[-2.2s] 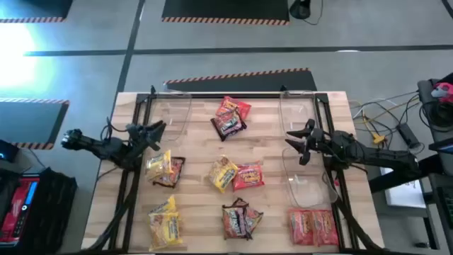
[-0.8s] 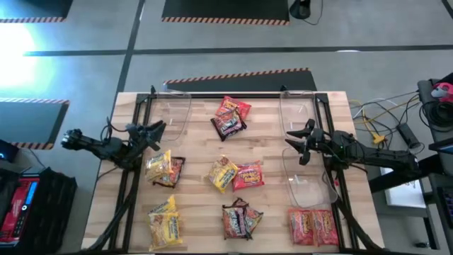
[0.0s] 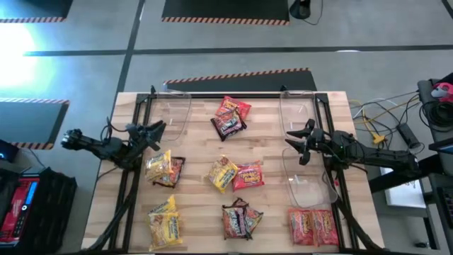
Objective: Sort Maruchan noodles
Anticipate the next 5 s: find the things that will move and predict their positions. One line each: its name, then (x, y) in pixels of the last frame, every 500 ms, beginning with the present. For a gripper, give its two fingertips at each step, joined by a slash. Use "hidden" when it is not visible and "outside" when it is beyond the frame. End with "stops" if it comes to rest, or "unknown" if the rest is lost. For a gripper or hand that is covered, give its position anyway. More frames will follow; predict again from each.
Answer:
robot's left gripper: (163, 121)/(166, 123) (163, 121)/(166, 123) (163, 121)/(166, 123) (163, 121)/(166, 123) (163, 121)/(166, 123) (163, 121)/(166, 123) (163, 121)/(166, 123) (163, 121)/(165, 123) (168, 126)/(169, 129) (171, 128)/(173, 132) (172, 127)/(175, 131)
robot's right gripper: (282, 141)/(283, 136) (282, 141)/(283, 136) (282, 141)/(283, 136) (282, 141)/(284, 135) (282, 141)/(284, 135) (283, 139)/(284, 133) (283, 139)/(284, 134) (283, 139)/(284, 134) (282, 137)/(283, 133) (277, 137)/(278, 134) (271, 136)/(273, 133)

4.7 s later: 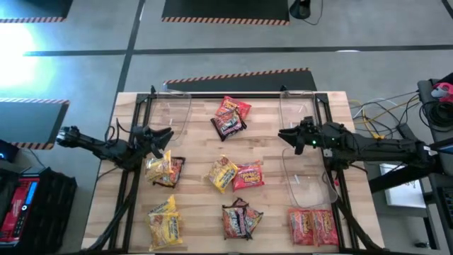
robot's left gripper: (172, 128)/(174, 132) (175, 129)/(178, 134) (180, 133)/(184, 137) (186, 133)/(190, 138) (190, 131)/(194, 134) (196, 129)/(200, 133) (208, 130)/(212, 134) (211, 124)/(214, 128) (216, 121)/(219, 125) stops
robot's right gripper: (274, 136)/(276, 133) (269, 136)/(271, 133) (261, 134)/(264, 132) (257, 134)/(260, 132) (253, 128)/(255, 126) (249, 125)/(253, 123) (247, 127)/(250, 124) (243, 123)/(247, 120) (242, 122)/(248, 119) (240, 123)/(246, 120) (236, 125)/(242, 123)

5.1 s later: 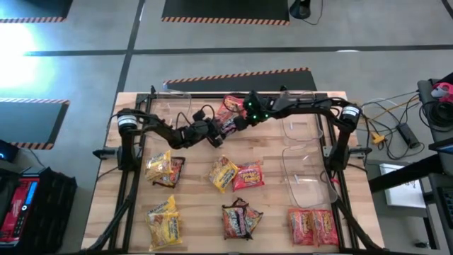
black noodle packet: (227, 123) (226, 123) (226, 122) (226, 122) (226, 121) (227, 121) (231, 120) (248, 114) (277, 103) (291, 102) (293, 98)
robot's right gripper: (236, 126)/(242, 123) (231, 126)/(237, 124) (229, 122)/(234, 120) (228, 120)/(233, 117) (228, 122)/(232, 119) (229, 121)/(232, 120) (234, 121)/(236, 119) (247, 114)/(249, 110) (278, 104)/(280, 100) (285, 105)/(287, 100) (290, 100)/(290, 95)

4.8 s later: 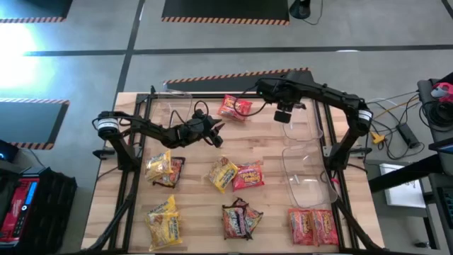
robot's right gripper: (287, 102)/(288, 98) (294, 102)/(295, 97) (300, 107)/(299, 102) (304, 113)/(303, 109) (298, 111)/(295, 108) (299, 108)/(296, 105) (300, 109)/(297, 107) (294, 107)/(292, 104) (292, 105)/(289, 102) (292, 101)/(288, 96) (289, 94)/(286, 87)

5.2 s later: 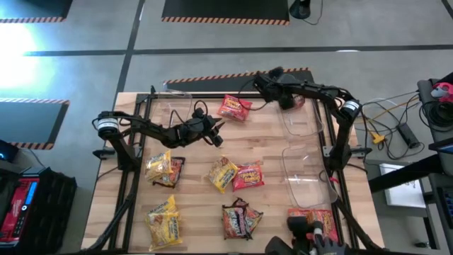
red noodle packet: (234, 108) (234, 108) (234, 108) (234, 108) (234, 107) (233, 106) (232, 108) (232, 125) (232, 133) stops
robot's left gripper: (222, 119)/(224, 122) (222, 119)/(224, 122) (224, 123)/(226, 125) (227, 127)/(229, 130) (227, 130)/(229, 134) (228, 133)/(229, 136) (228, 133)/(229, 137) (224, 138)/(226, 141) (220, 139)/(222, 141) (220, 144)/(222, 145) (222, 142)/(224, 144)
robot's right gripper: (286, 89)/(283, 82) (273, 98)/(276, 92) (246, 109)/(249, 104) (241, 105)/(245, 101) (241, 111)/(245, 106) (238, 112)/(243, 107) (237, 118)/(241, 114) (238, 137)/(241, 131) (244, 135)/(246, 130) (245, 138)/(248, 133) (246, 139)/(249, 134)

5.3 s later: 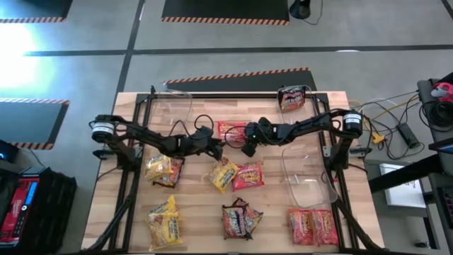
red noodle packet: (232, 132) (232, 132) (232, 132) (233, 131) (235, 130) (238, 128) (237, 129) (240, 132) stops
robot's left gripper: (222, 140)/(225, 142) (214, 141)/(220, 143) (214, 138)/(220, 139) (219, 139)/(224, 139) (224, 136)/(229, 136) (226, 135)/(229, 135) (227, 137)/(229, 137) (228, 135)/(230, 136) (231, 138)/(232, 138) stops
robot's right gripper: (246, 138)/(249, 134) (247, 139)/(250, 134) (247, 139)/(250, 134) (247, 139)/(250, 134) (247, 139)/(250, 134) (248, 138)/(251, 133) (251, 138)/(254, 133) (250, 134)/(253, 129) (255, 133)/(258, 128) (253, 139)/(256, 135) (254, 141)/(257, 136)

